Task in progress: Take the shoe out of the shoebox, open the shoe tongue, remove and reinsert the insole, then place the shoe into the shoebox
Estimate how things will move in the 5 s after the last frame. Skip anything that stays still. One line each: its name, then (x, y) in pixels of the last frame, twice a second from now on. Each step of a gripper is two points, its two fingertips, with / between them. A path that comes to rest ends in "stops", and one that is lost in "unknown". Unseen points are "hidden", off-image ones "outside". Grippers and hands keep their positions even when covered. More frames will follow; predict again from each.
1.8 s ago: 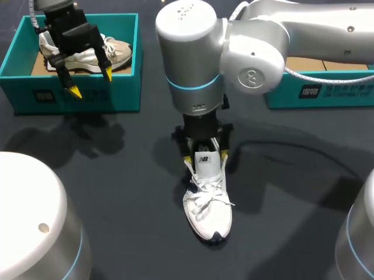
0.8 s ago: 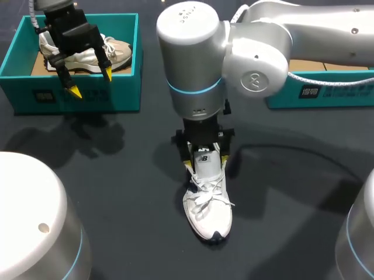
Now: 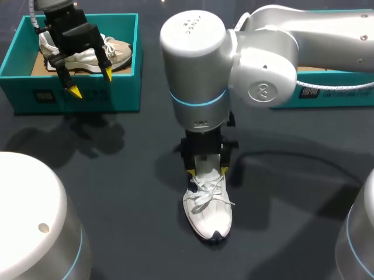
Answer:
robot's right gripper: (195, 175)/(219, 173) (205, 182)/(221, 181) (199, 168)/(211, 167) (201, 162)/(209, 161) (202, 161)/(210, 159) (194, 148)/(204, 144) (188, 145)/(202, 127) (195, 145)/(199, 117) (203, 141)/(198, 115) (205, 144)/(203, 122) (204, 144)/(202, 132)

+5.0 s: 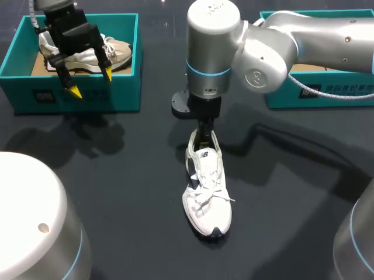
white sneaker: (207, 184) (209, 181) (224, 161) (234, 147) (280, 99) (324, 57) (350, 38) (366, 26) (370, 23) (353, 21) (343, 13)
robot's right gripper: (204, 144)/(202, 132) (200, 140)/(199, 136) (211, 117)/(211, 112) (221, 101)/(221, 97) (265, 59)/(264, 55) (305, 24)/(305, 19) (329, 8)/(328, 3) outside outside outside outside

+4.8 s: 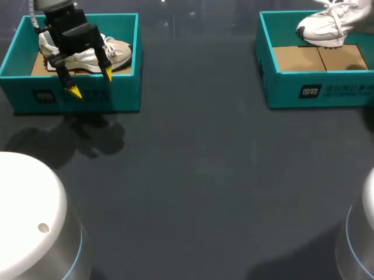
white sneaker: (346, 17) (338, 7) (335, 21) (333, 35) (334, 43) (334, 51) (332, 58) (328, 67) (326, 73) stops
robot's right gripper: outside outside outside outside outside outside outside outside outside (371, 80)/outside (366, 79)/outside

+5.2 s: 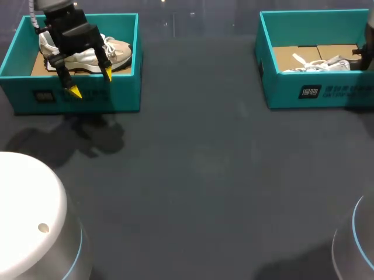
robot's left gripper: (106, 82)/(81, 98) (106, 82)/(81, 98) (106, 82)/(81, 98) (106, 82)/(81, 98) (106, 82)/(81, 98) (106, 82)/(81, 97) (81, 57)/(50, 69) (67, 47)/(34, 54) (62, 35)/(31, 38) (62, 26)/(33, 28) (55, 32)/(27, 34)
robot's right gripper: (365, 77)/outside (359, 71)/outside (359, 57)/outside (363, 51)/outside (354, 56)/outside (349, 62)/outside stops

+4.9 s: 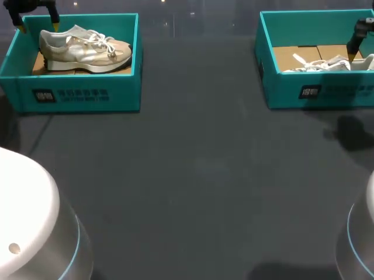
beige sneaker: (84, 51) (84, 51) (84, 51) (84, 51) (84, 51) (84, 49) (78, 32) (71, 11) (84, 10) (102, 15) (136, 45)
robot's left gripper: (54, 31)/(26, 32) (55, 37)/(28, 39) (56, 44)/(31, 46) (56, 51)/(34, 52) (54, 54)/(37, 55) (47, 54)/(42, 54) (38, 39)/(33, 39) (27, 15)/(21, 15) outside (44, 6)/(37, 6) (83, 50)/(75, 50)

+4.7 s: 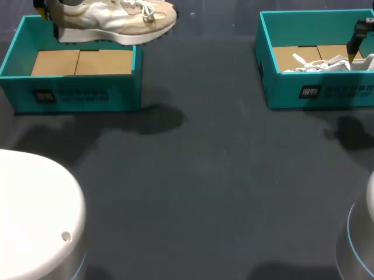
beige sneaker: (109, 16) (153, 64) (179, 109) (192, 136) (203, 160) (214, 184) (216, 190) stops
robot's left gripper: (57, 22)/(49, 22) (97, 69)/(90, 68) (120, 110)/(113, 110) (140, 145)/(133, 145) (153, 165)/(146, 165) (161, 177)/(154, 176) (162, 179)/(155, 179) (176, 168)/(146, 167) (156, 143)/(121, 155) (140, 137)/(109, 156) (123, 139)/(102, 163)

